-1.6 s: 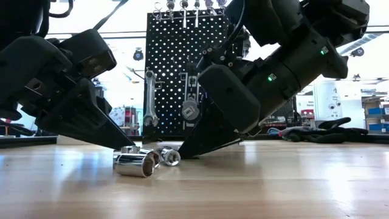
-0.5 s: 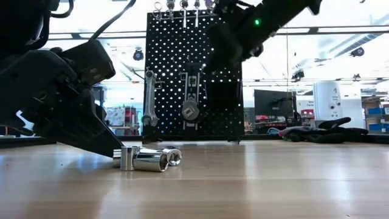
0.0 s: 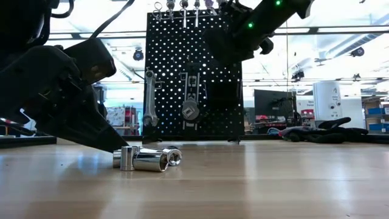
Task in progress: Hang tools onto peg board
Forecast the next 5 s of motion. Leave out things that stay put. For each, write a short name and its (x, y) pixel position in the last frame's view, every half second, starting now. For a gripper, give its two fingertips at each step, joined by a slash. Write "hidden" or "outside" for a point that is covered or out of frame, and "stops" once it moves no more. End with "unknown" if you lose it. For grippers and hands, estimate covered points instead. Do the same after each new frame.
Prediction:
large chrome socket: (150, 161) (150, 161) (150, 161) (150, 161) (150, 161) (150, 161) (149, 162) (147, 162) (140, 164) (133, 165) (123, 168)
chrome socket: (167, 153) (167, 153) (167, 153) (167, 153) (167, 153) (167, 153) (169, 153) (176, 154) (179, 155) (164, 154) (160, 154)
robot's left gripper: (129, 153)/(128, 152) (134, 147)/(134, 147) (143, 141)/(143, 140) (166, 116)/(166, 115) (159, 123)/(160, 124) (162, 123)/(164, 124) (159, 147)/(162, 148) (169, 154)/(173, 157) (177, 142)/(180, 145) (168, 131)/(172, 133) (161, 136)/(164, 138)
robot's right gripper: (213, 65)/(222, 63) (209, 47)/(222, 49) (210, 54)/(221, 60) (211, 118)/(220, 119) (209, 135)/(216, 132) (190, 131)/(200, 130) (176, 136)/(186, 138) (185, 150)/(193, 148) (192, 159)/(194, 155) (166, 177)/(167, 170) (175, 178)/(176, 173)

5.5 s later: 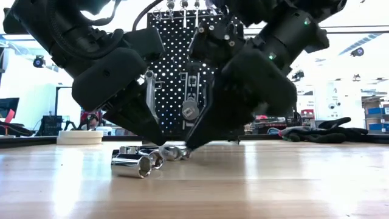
large chrome socket: (131, 165) (145, 162) (154, 160) (162, 159) (165, 159) stops
chrome socket: (182, 153) (210, 153) (215, 155) (221, 152) (229, 129) (236, 106) hidden hidden hidden hidden hidden
chrome socket: (150, 159) (153, 158) (165, 157) (175, 156) (178, 156) (182, 156) stops
chrome socket: (170, 153) (177, 153) (182, 153) (184, 153) stops
robot's left gripper: (158, 138)/(161, 140) (157, 138)/(159, 141) (155, 139)/(158, 141) (155, 138)/(158, 141) (154, 139)/(157, 141) (155, 135)/(158, 136) (155, 132)/(157, 133) (144, 138)/(144, 140) (137, 133)/(137, 136) (119, 139)/(119, 145) (117, 141)/(116, 147)
robot's right gripper: (191, 139)/(191, 137) (205, 131)/(204, 131) (238, 159)/(240, 154) (218, 167)/(226, 165) (241, 176)/(242, 174) (234, 105)/(235, 103) (217, 74)/(220, 73) (211, 70)/(223, 70) (191, 76)/(198, 82) (150, 142)/(158, 131) (153, 152)/(157, 150)

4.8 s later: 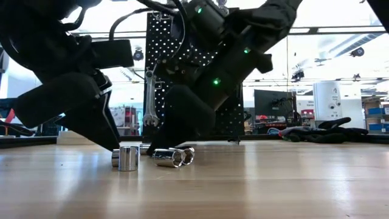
short chrome socket: (128, 158) (128, 158) (128, 158) (128, 158) (128, 158) (128, 158) (128, 158) (132, 158) (139, 158) stops
small chrome socket: (148, 149) (147, 149) (157, 138) (181, 114) (205, 89) (219, 74) hidden hidden hidden hidden hidden
robot's left gripper: (117, 141)/(116, 146) (117, 141)/(116, 147) (114, 144)/(113, 149) (114, 145)/(113, 151) (115, 145)/(113, 151) (102, 149)/(98, 155) (118, 142)/(107, 147) (130, 163)/(123, 173) (134, 161)/(133, 164) (182, 125)/(184, 126) (221, 78)/(224, 77)
robot's right gripper: (153, 153)/(159, 147) (153, 150)/(155, 149) (155, 128)/(156, 127) (187, 81)/(188, 80) (219, 55)/(220, 55) (218, 59)/(226, 55) (222, 51)/(230, 49) (228, 41)/(234, 41) (244, 39)/(247, 41) (274, 50)/(274, 50) (279, 51)/(279, 51)

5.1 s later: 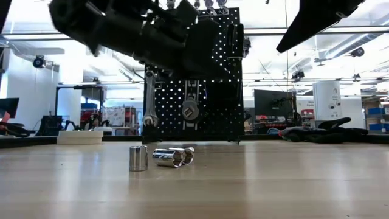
short chrome socket: (139, 158) (139, 158) (139, 158) (139, 158) (139, 158) (139, 158) (139, 158) (139, 158) (137, 158) (133, 158) (131, 158)
robot's left gripper: (222, 76)/(225, 75) (228, 66)/(230, 66) (225, 59)/(228, 60) (217, 56)/(222, 57) (212, 56)/(224, 58) (204, 59)/(213, 62) (169, 103)/(170, 104) (145, 131)/(141, 137) (149, 142)/(141, 144) (143, 146)/(134, 147) (143, 146)/(133, 148)
robot's right gripper: (281, 49)/(281, 49) (285, 56)/(285, 56) (286, 59)/(286, 59) (286, 59)/(287, 59) (286, 59)/(286, 59) (273, 68)/(274, 71) (254, 66)/(251, 79) (235, 108)/(223, 116) (202, 126)/(193, 124) (197, 152)/(189, 151) (188, 152)/(181, 150)

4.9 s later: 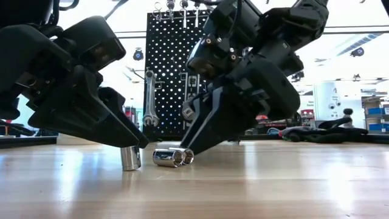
large chrome socket: (168, 158) (160, 159) (156, 160) (156, 160) (156, 160) (156, 160) (156, 160) (156, 160) (156, 160) (156, 160) (189, 160)
short chrome socket: (131, 158) (130, 158) (128, 158) (127, 158) (127, 158) (127, 158) (127, 158) (127, 158) (130, 158) (133, 157) (180, 131)
chrome socket: (182, 156) (172, 157) (168, 158) (170, 157) (173, 157) (177, 156) (182, 155) (187, 155) (195, 153) (203, 152) (211, 151)
chrome socket: (185, 153) hidden hidden hidden hidden (214, 61) hidden hidden hidden hidden hidden
robot's left gripper: (143, 146)/(133, 148) (142, 147)/(133, 148) (141, 141)/(132, 139) (142, 124)/(134, 121) (138, 128)/(130, 125) (133, 130)/(121, 123) (119, 137)/(100, 130) (122, 154)/(101, 158) (135, 166)/(127, 171) (134, 168)/(132, 169) (179, 139)/(179, 140)
robot's right gripper: (190, 150)/(183, 149) (179, 165)/(176, 165) (171, 129)/(170, 130) (183, 79)/(182, 80) (203, 50)/(205, 49) (209, 55)/(214, 52) (208, 57)/(220, 53) (215, 36)/(225, 37) (221, 23)/(229, 28) (240, 24)/(244, 28) (256, 40)/(257, 40)

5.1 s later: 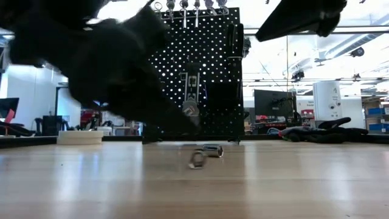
large chrome socket: (197, 159) (267, 159) (323, 158) hidden hidden hidden hidden hidden hidden hidden hidden
chrome socket: (213, 151) (220, 150) (227, 148) (232, 147) (238, 147) (243, 146) (247, 146) (250, 146) (252, 146) (255, 146) (256, 146)
robot's left gripper: (196, 128)/(197, 128) (234, 80)/(236, 80) (218, 70)/(221, 71) (214, 68)/(224, 74) (253, 72)/(259, 71) (247, 125)/(250, 135) (252, 148)/(253, 155) (252, 164)/(252, 165) (251, 164)/(252, 165) (252, 169)/(253, 170) (254, 170)/(256, 172)
robot's right gripper: (260, 37)/(260, 38) (282, 44)/(282, 44) (289, 58)/(289, 58) (291, 62)/(291, 62) (350, 115)/(349, 116) outside outside outside (385, 54)/(384, 57) (366, 50)/(366, 50) (348, 50)/(348, 51)

